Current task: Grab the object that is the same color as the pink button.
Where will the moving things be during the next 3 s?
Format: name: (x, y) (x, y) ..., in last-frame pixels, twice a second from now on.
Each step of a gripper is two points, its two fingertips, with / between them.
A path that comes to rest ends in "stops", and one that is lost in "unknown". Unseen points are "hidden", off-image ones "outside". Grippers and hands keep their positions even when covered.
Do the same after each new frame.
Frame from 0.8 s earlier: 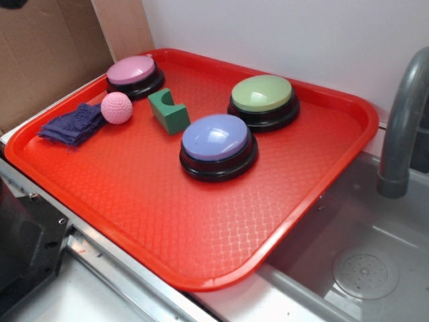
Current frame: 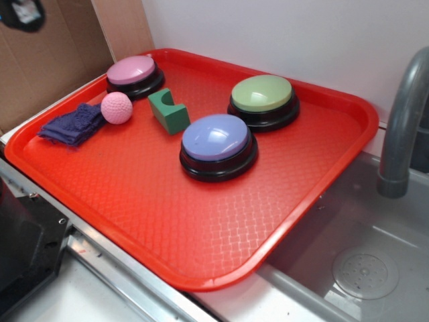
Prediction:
pink dimpled ball: (117, 108) (117, 108) (117, 108) hidden hidden hidden (87, 85)
robot's right gripper: (5, 18)/(36, 26) (44, 46)/(72, 64) (75, 63)/(105, 90) (92, 88)/(120, 112) (101, 106)/(122, 122) (98, 108)/(114, 119) (78, 92)/(95, 97)

